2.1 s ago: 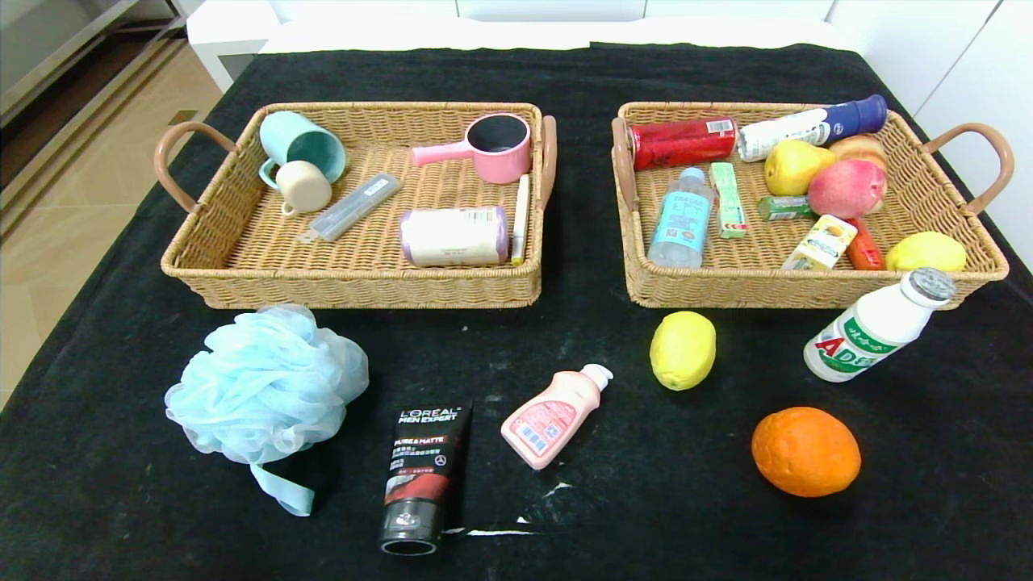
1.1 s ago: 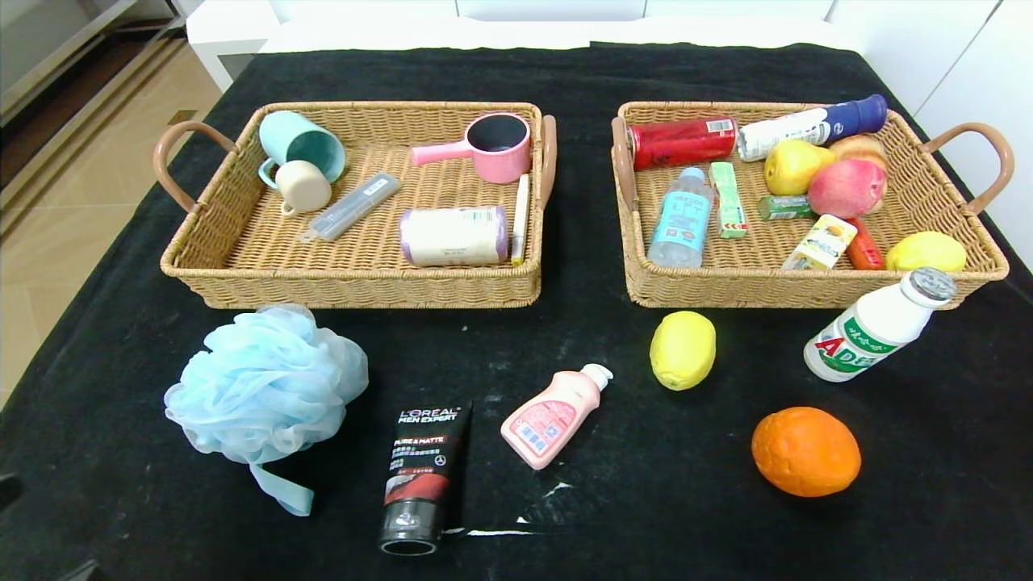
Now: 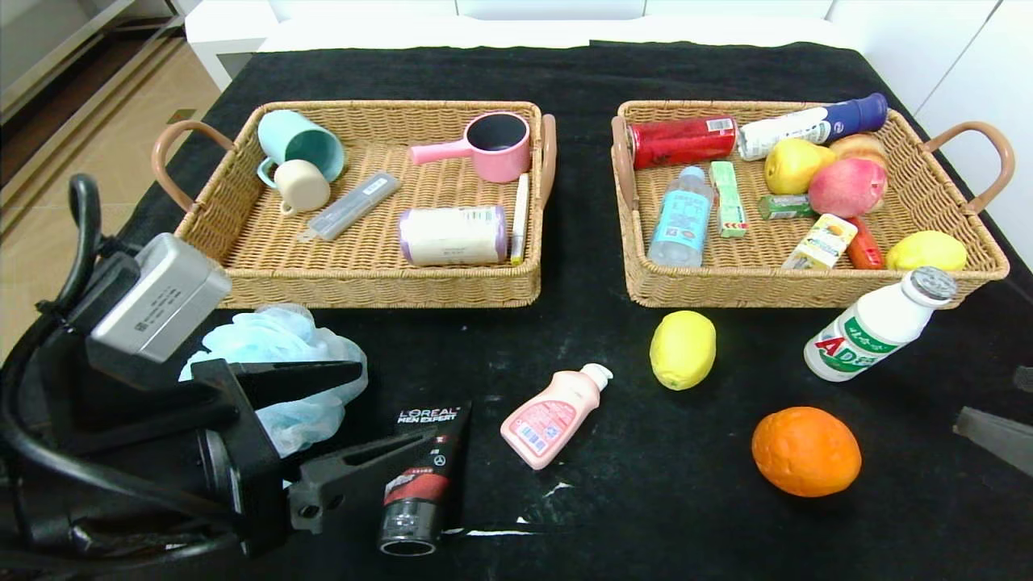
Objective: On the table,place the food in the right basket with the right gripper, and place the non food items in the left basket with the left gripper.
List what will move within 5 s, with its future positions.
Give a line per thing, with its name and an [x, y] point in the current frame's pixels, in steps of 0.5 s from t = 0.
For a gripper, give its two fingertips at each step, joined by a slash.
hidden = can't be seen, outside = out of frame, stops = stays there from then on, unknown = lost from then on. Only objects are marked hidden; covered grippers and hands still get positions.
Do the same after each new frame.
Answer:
white AD milk bottle: [873, 328] [873, 328] [873, 328] [873, 328] [873, 328] [873, 328] [873, 328] [876, 328] [881, 328] [894, 326] [916, 261]
robot's left gripper: [365, 372]/[436, 439] [368, 368]/[441, 433] [355, 356]/[430, 421] [349, 352]/[423, 418] stops
robot's right gripper: [971, 431]/[1016, 385] [950, 401]/[1025, 374] [898, 337]/[996, 332] [860, 316]/[955, 319] [842, 306]/[936, 315] [836, 308]/[929, 317] [832, 309]/[924, 317] [852, 314]/[901, 317] [851, 316]/[897, 319] [859, 313]/[906, 315] [910, 263]/[960, 265]

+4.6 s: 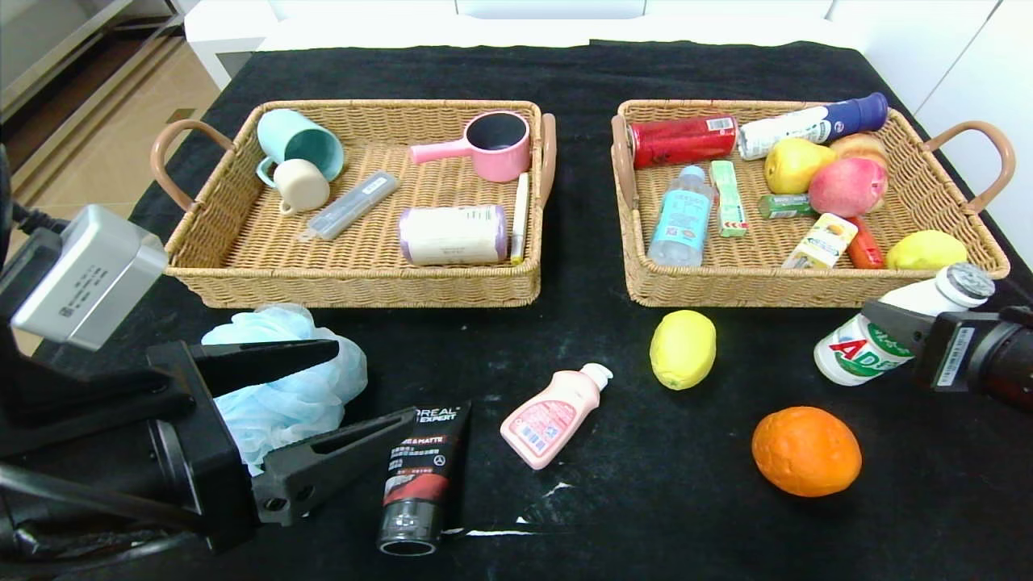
white AD milk bottle: [897, 326] [921, 245] [914, 194] [862, 186] [810, 179] [791, 202] [794, 240] stops
robot's right gripper: [868, 313]/[915, 315] [915, 242]/[966, 245] [879, 144]/[928, 150] [793, 142]/[837, 146] [765, 160]/[807, 164] [758, 159]/[823, 164] [778, 169]/[860, 174] [845, 265]/[947, 266] [836, 347]/[943, 362] [784, 407]/[890, 418] [762, 435]/[867, 446]

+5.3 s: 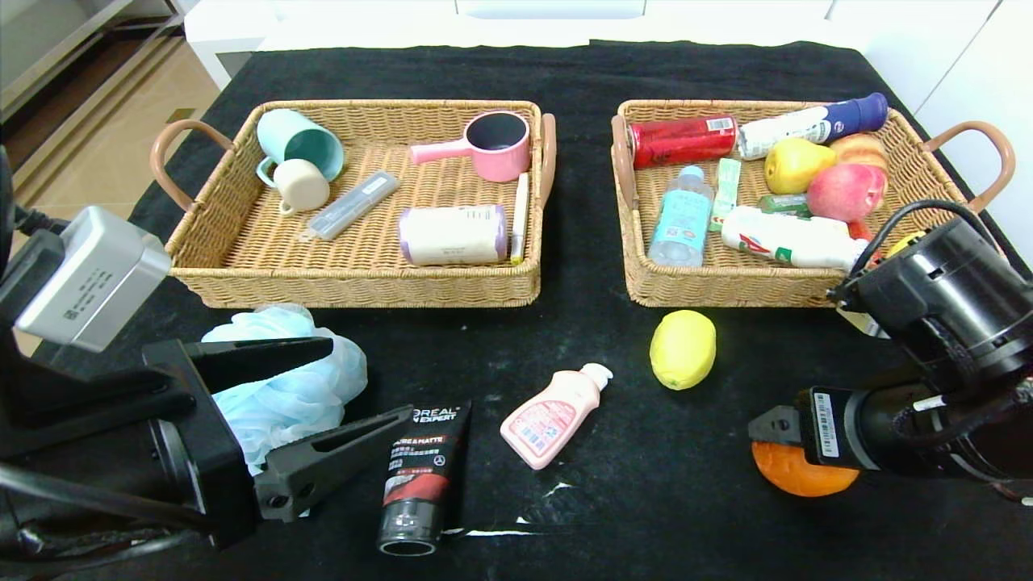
orange: [805, 452] [805, 452] [805, 452] [805, 452] [805, 452] [817, 401] [803, 315] [780, 252] [757, 194] [753, 197] [738, 247]
robot's right gripper: [754, 442]/[858, 453] [746, 448]/[849, 458] [751, 452]/[823, 458] [750, 455]/[822, 461] [750, 452]/[822, 459] [760, 401]/[834, 407] [751, 314]/[825, 313] [717, 233]/[787, 239] [712, 188]/[778, 197] [709, 185]/[781, 195] [702, 192]/[785, 203]

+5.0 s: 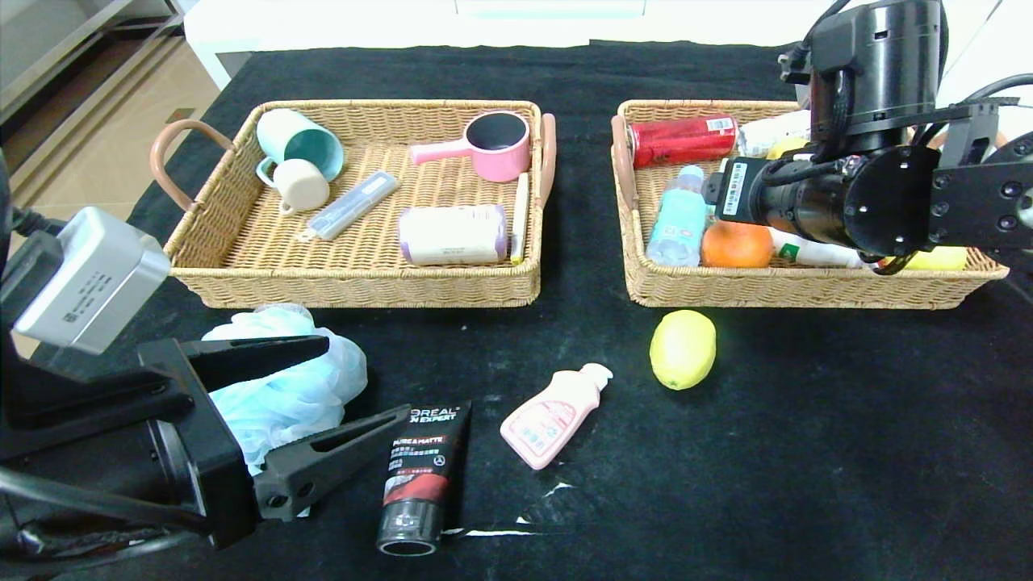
yellow lemon: [683, 350] [683, 350] [683, 350] [683, 350] [683, 350] [683, 350] [683, 350] [683, 350] [684, 352] [695, 355] [714, 321]
robot's right gripper: [702, 192]/[785, 203] [700, 207]/[796, 212] [699, 275]/[799, 282] [677, 316]/[775, 331] [644, 340]/[740, 350] [632, 345]/[724, 354] [629, 348]/[719, 358] [648, 351]/[703, 357] [648, 352]/[702, 358] [657, 355]/[716, 357] [682, 323]/[746, 324]

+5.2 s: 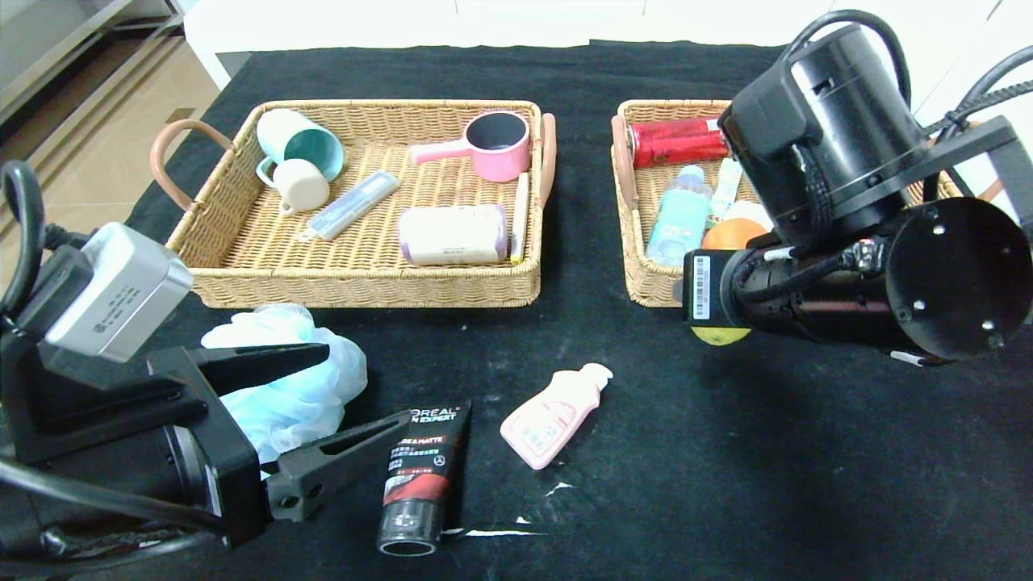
yellow lemon: [721, 303] [724, 214] [735, 180] [742, 163] [737, 167] stops
robot's left gripper: [333, 354]/[411, 423] [333, 354]/[411, 423] [333, 354]/[411, 423] [332, 353]/[410, 422] [332, 353]/[410, 422] [328, 351]/[407, 420] [319, 345]/[399, 415] [300, 327]/[382, 398] [300, 328]/[381, 399] [290, 317]/[375, 384] [274, 304]/[366, 366]
robot's right gripper: [678, 299]/[743, 300] [683, 204]/[744, 208] [705, 164]/[762, 170] [722, 149]/[776, 156] [716, 151]/[778, 159] [700, 155]/[779, 164] [633, 193]/[729, 189] [579, 293]/[673, 252] [600, 409]/[671, 326] [665, 410]/[729, 329] [688, 424]/[750, 336]

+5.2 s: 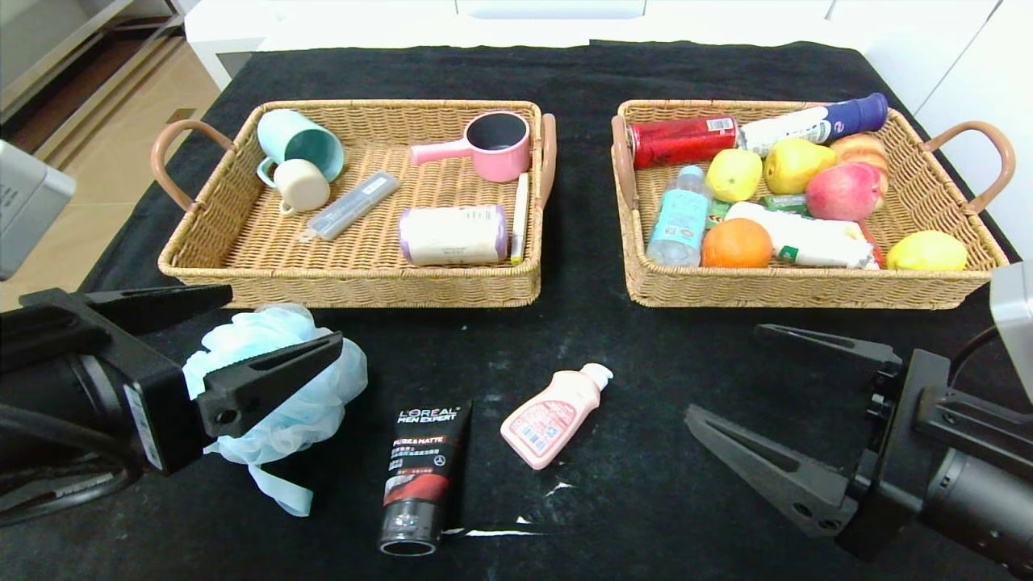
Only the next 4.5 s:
light blue bath pouf: [266, 389] [266, 389] [266, 389] [269, 395] [274, 400] [267, 402] [265, 403] [263, 403] [242, 386] [213, 354]
robot's left gripper: [241, 294]/[343, 344] [186, 308]/[297, 315] [187, 332]/[292, 329] [220, 360]/[317, 359] [241, 384]/[332, 386] [263, 389]/[314, 390] [269, 389]/[308, 390] [270, 390]/[308, 391] [253, 369]/[291, 369] [233, 351]/[273, 352]
robot's right gripper: [692, 431]/[754, 343] [694, 433]/[755, 347] [687, 441]/[748, 356] [684, 443]/[745, 359] [679, 446]/[741, 362] [677, 447]/[739, 364] [674, 450]/[736, 367] [671, 453]/[733, 370] [671, 452]/[733, 370] [685, 446]/[748, 359]

